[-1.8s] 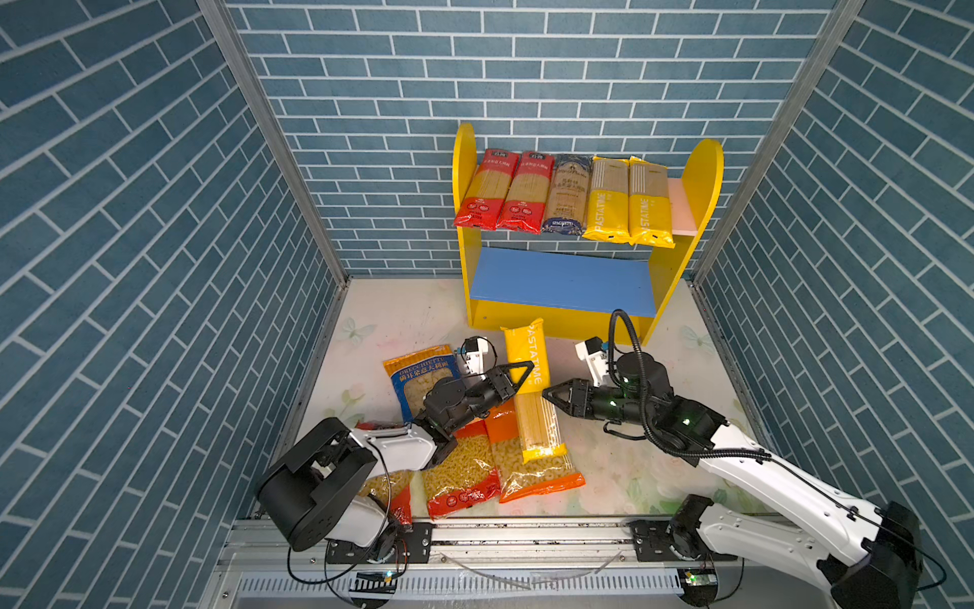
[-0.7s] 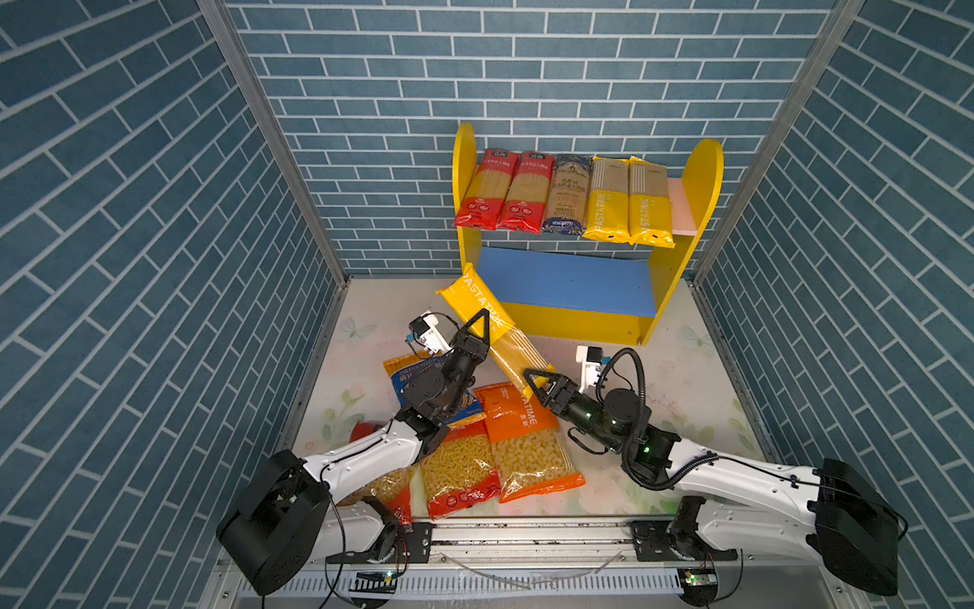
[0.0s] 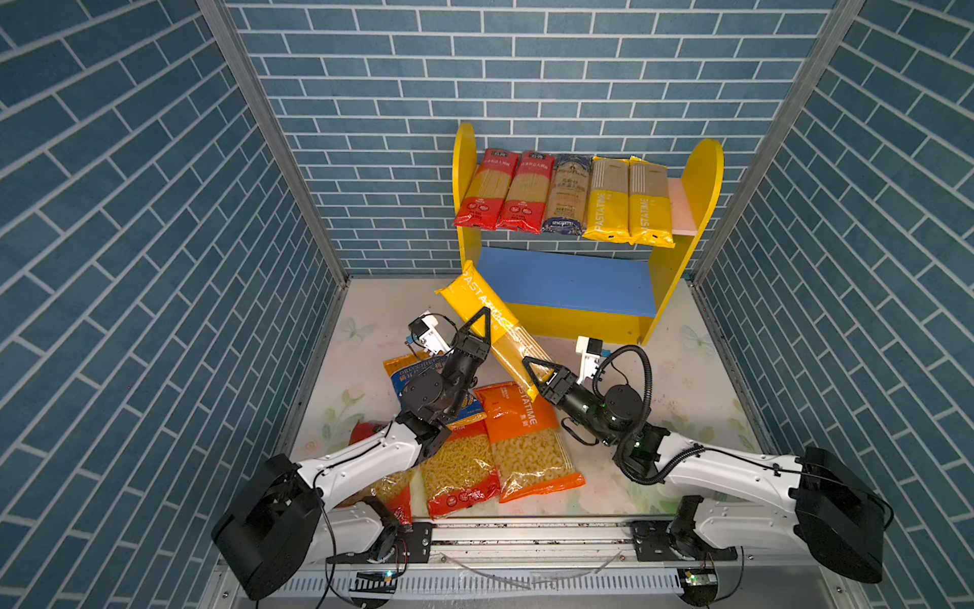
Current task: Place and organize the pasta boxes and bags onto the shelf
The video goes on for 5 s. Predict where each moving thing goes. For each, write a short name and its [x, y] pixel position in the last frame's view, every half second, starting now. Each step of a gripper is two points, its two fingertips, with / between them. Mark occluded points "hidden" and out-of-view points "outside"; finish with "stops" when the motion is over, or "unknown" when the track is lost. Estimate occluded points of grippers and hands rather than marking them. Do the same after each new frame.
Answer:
yellow spaghetti bag: [499, 330] [484, 320] [517, 256] [670, 160] [671, 178] [676, 188] [685, 193] [681, 196] stops
robot's left gripper: [487, 312]/[488, 309] [479, 310]/[482, 304] [482, 323]/[491, 321] [485, 353]/[496, 349] [479, 364]/[489, 360] [477, 368]/[487, 363] [477, 368]/[487, 363] [475, 371]/[485, 366] [474, 373]/[485, 368] [482, 372]/[494, 367] [490, 377]/[503, 373]
robot's right gripper: [524, 360]/[528, 363] [517, 344]/[519, 345] [550, 281]/[552, 282] [682, 186]/[687, 192] [659, 205]/[669, 208] [695, 199]/[707, 201] [689, 210]/[699, 213] [674, 212]/[680, 218] [671, 216]/[675, 226] [678, 230]/[681, 247] [679, 228]/[679, 235]

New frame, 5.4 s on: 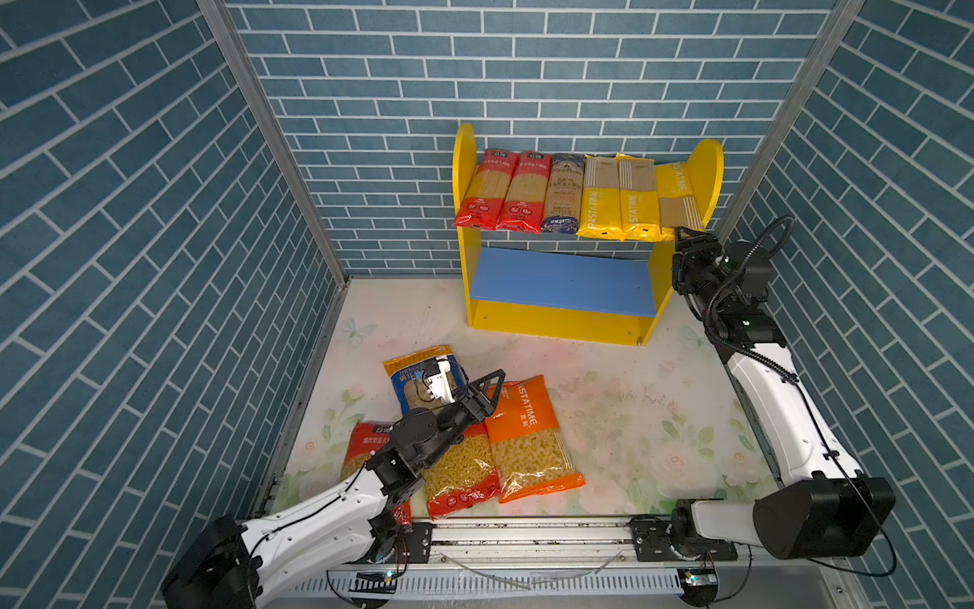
orange macaroni bag: [528, 440] [528, 440] [528, 440] [528, 440] [528, 440] [528, 440] [528, 440] [528, 440] [528, 440] [528, 436] [546, 433]
robot's left gripper: [490, 378]/[504, 373] [521, 378]/[541, 375] [558, 383]/[583, 383] [546, 391]/[575, 391] [548, 411]/[578, 412] [550, 412]/[580, 412] [532, 408]/[563, 410] [457, 403]/[487, 398] [464, 419]/[492, 416] stops
robot's right gripper: [678, 229]/[676, 253] [675, 261]/[674, 286] [652, 316]/[653, 336] [621, 378]/[628, 395] [602, 407]/[613, 424] [586, 402]/[597, 417] [572, 399]/[585, 413] [526, 400]/[543, 408] [537, 424]/[561, 428] [544, 428]/[547, 429] [605, 413]/[615, 415]

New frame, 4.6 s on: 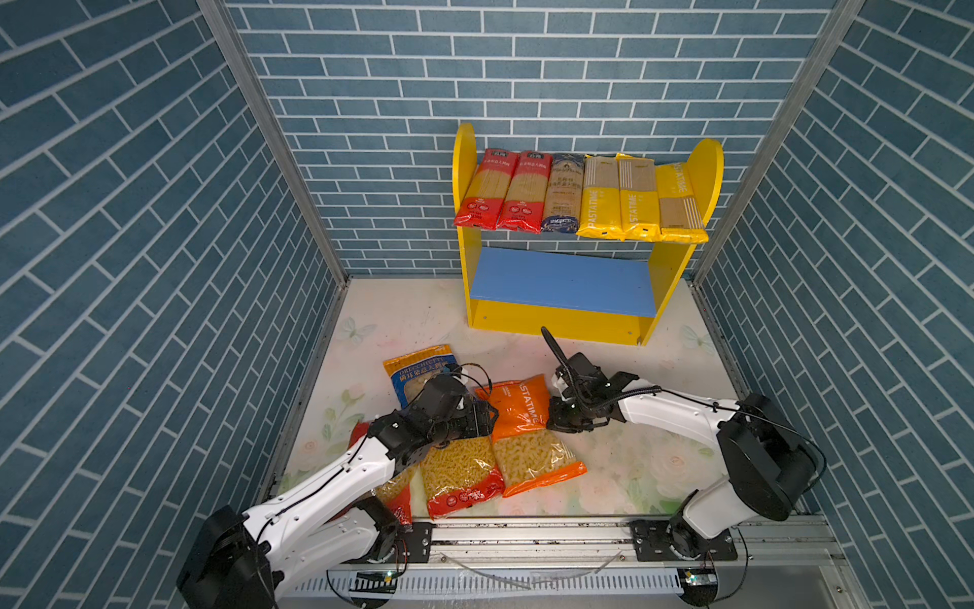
orange macaroni bag: [528, 435] [551, 432] [574, 429] [597, 426] stops
red macaroni bag: [460, 463] [460, 463] [460, 464] [460, 464] [496, 453] [532, 443] [562, 434] [563, 431] [560, 422] [543, 367] [527, 298]
robot's left gripper: [469, 417]/[497, 414] [469, 416]/[497, 411] [461, 408]/[489, 403] [439, 412]/[467, 403] [440, 415]/[467, 406] [464, 405]/[490, 398] [509, 426]/[531, 422] [532, 432]/[545, 427] [536, 418]/[539, 417] [520, 357]/[522, 357] [505, 291]/[506, 290]
robot's right gripper: [549, 426]/[549, 426] [605, 415]/[622, 419] [529, 428]/[549, 422] [479, 444]/[496, 442] [482, 443]/[483, 443] [568, 414]/[570, 414] [582, 433]/[599, 438] [578, 426]/[583, 428] [577, 416]/[578, 416] [564, 362]/[566, 363] [543, 295]/[544, 295]

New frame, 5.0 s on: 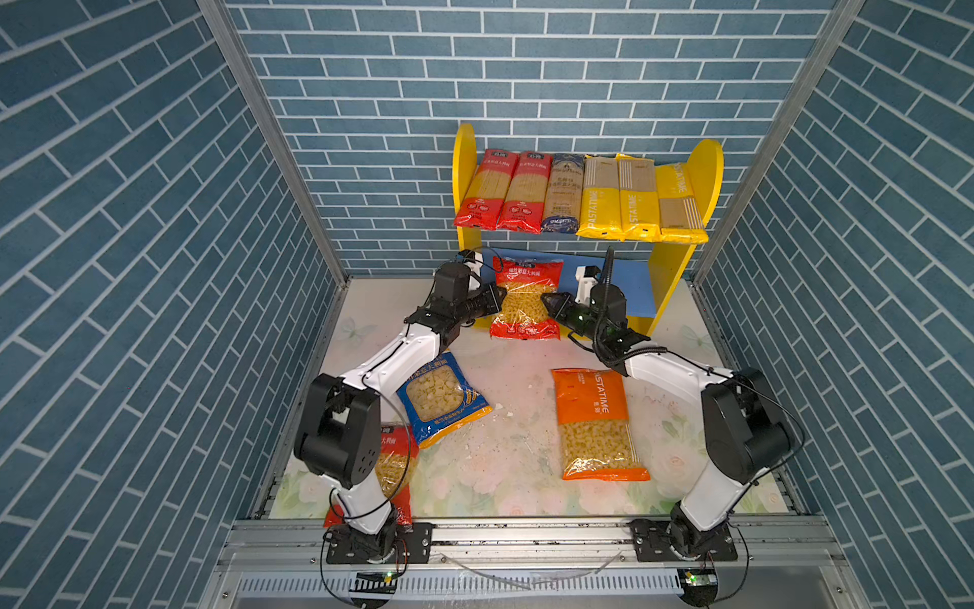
red macaroni bag: [527, 298] [527, 303] [524, 301] [522, 294] [518, 280] [513, 273] stops
robot's left gripper: [505, 291]/[506, 290] [506, 289]/[508, 289] [504, 288]/[506, 287] [501, 278]/[508, 276] [486, 283]/[505, 277] [470, 319]/[490, 313] [439, 340]/[466, 334] [430, 361]/[457, 355] [424, 368]/[451, 361] [411, 385]/[441, 376] [417, 410]/[444, 398]
robot's right gripper: [543, 295]/[544, 295] [549, 287]/[559, 294] [544, 327]/[556, 338] [536, 309]/[536, 310] [531, 288]/[532, 289] [525, 291]/[526, 292] [527, 302]/[528, 304] [510, 296]/[511, 297] [515, 295]/[522, 303] [490, 359]/[503, 367] [474, 410]/[488, 412]

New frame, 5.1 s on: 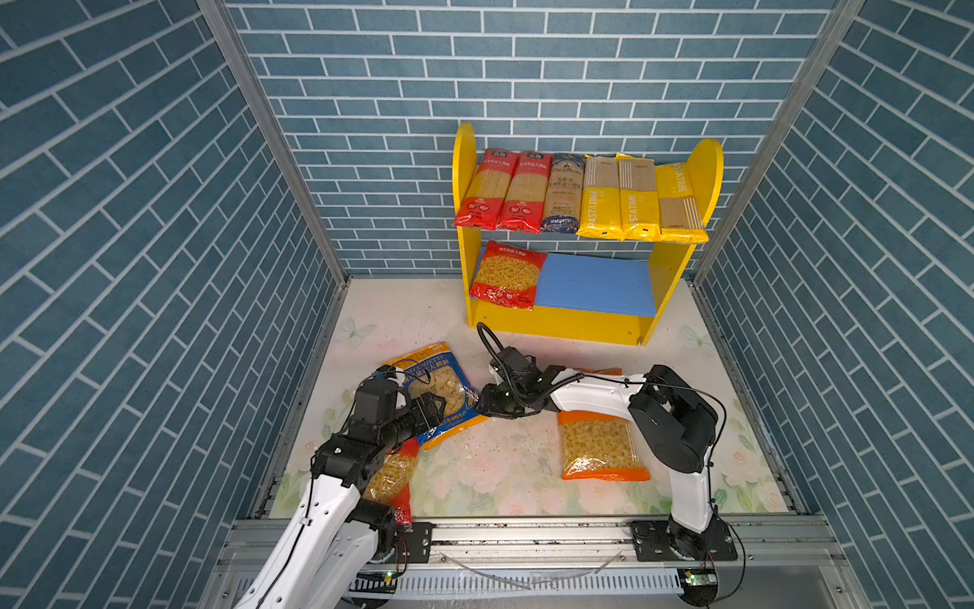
red macaroni bag: [376, 475] [376, 475] [374, 475] [365, 473] [444, 455] [522, 433] [559, 421] [561, 420] [564, 418] [566, 411] [567, 393]
robot's left gripper: [418, 414]/[445, 401] [391, 398]/[417, 381] [372, 396]/[397, 375] [382, 390]/[404, 370] [381, 371]/[404, 352] [413, 373]/[437, 360] [481, 402]/[505, 400] [514, 428]/[535, 425] [536, 427]/[548, 424] [544, 422]/[545, 421] [548, 396]/[549, 396]
robot's right gripper: [475, 410]/[488, 412] [439, 430]/[456, 425] [412, 458]/[433, 456] [391, 459]/[397, 459] [428, 438]/[430, 438] [538, 396]/[540, 396] [585, 392]/[596, 395] [587, 416]/[604, 422] [587, 423]/[593, 425] [590, 416]/[590, 416] [593, 400]/[593, 400]

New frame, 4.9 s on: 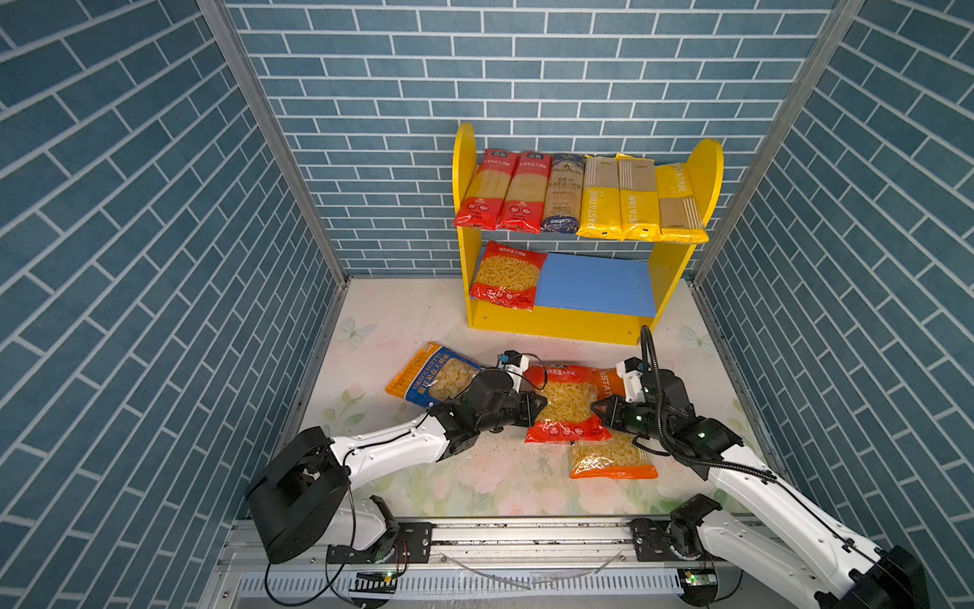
red macaroni bag: [566, 403] [572, 350] [566, 300] [566, 289] [565, 286] [566, 287] [573, 283] [577, 285] [574, 284] stops
robot's left gripper: [546, 401]/[547, 402] [561, 347]/[563, 347] [555, 295]/[556, 296] [553, 278]/[554, 278] [548, 275]/[550, 275] [547, 275]/[548, 275] [536, 283]/[549, 284] [524, 295]/[539, 297] [511, 325]/[527, 327] [482, 337]/[499, 338] [459, 360]/[479, 360]
robot's right gripper: [592, 406]/[592, 406] [598, 356]/[598, 357] [594, 300]/[594, 301] [587, 285]/[597, 291] [582, 314]/[593, 320] [571, 317]/[573, 318] [587, 300]/[589, 301] [584, 308]/[593, 316] [578, 296]/[585, 308] [566, 303]/[566, 304] [562, 300]/[568, 312]

